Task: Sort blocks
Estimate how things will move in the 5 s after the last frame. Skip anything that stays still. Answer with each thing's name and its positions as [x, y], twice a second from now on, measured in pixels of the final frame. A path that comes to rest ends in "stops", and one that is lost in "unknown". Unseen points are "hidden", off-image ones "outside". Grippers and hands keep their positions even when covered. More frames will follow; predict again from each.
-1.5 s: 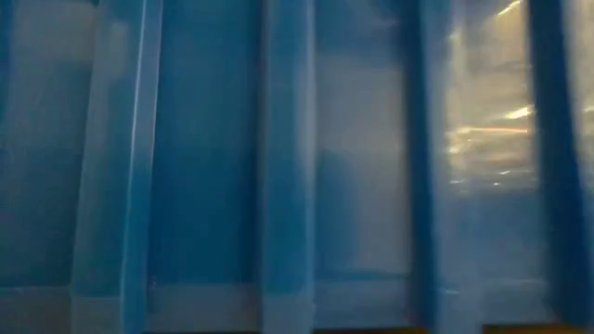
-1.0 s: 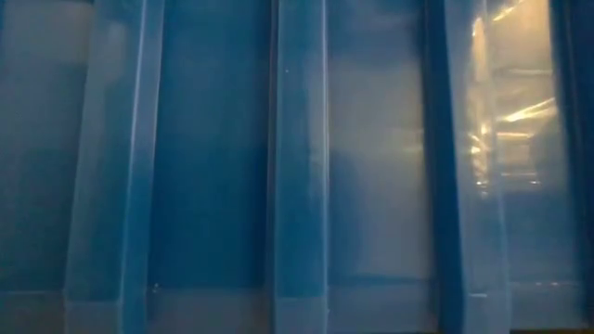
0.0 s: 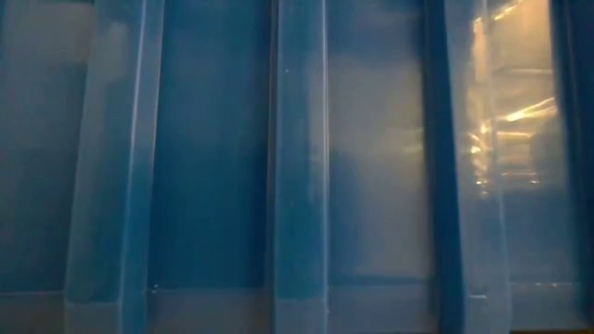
blue ribbed plastic bin: [303, 166] [301, 165] [300, 165] [298, 164] [291, 162] [287, 161] [286, 161] [289, 161] [298, 161] [303, 161] [305, 164]

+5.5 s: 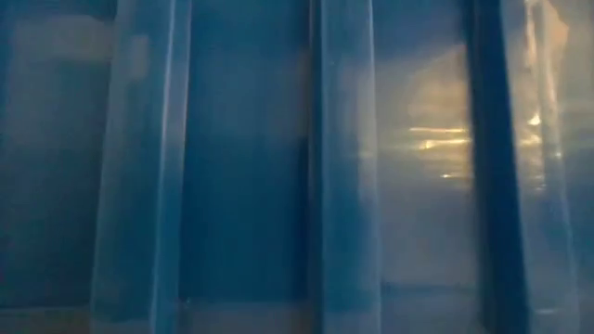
blue ribbed plastic bin: [306, 166] [299, 167] [297, 167] stops

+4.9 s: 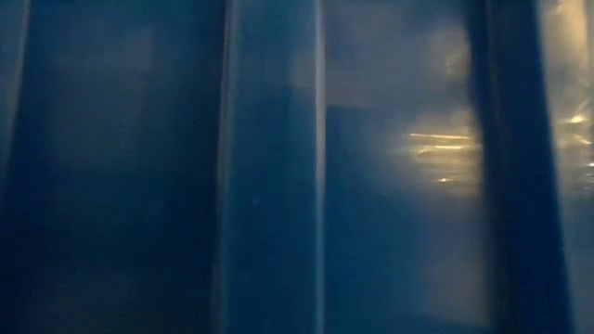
blue ribbed plastic bin: [292, 167] [292, 167] [293, 158] [293, 148] [293, 145] [294, 152] stops

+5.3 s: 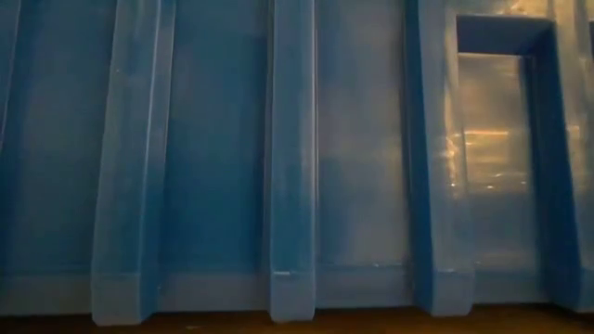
blue ribbed plastic bin: [293, 155] [295, 152] [295, 137] [295, 138] [295, 143] stops

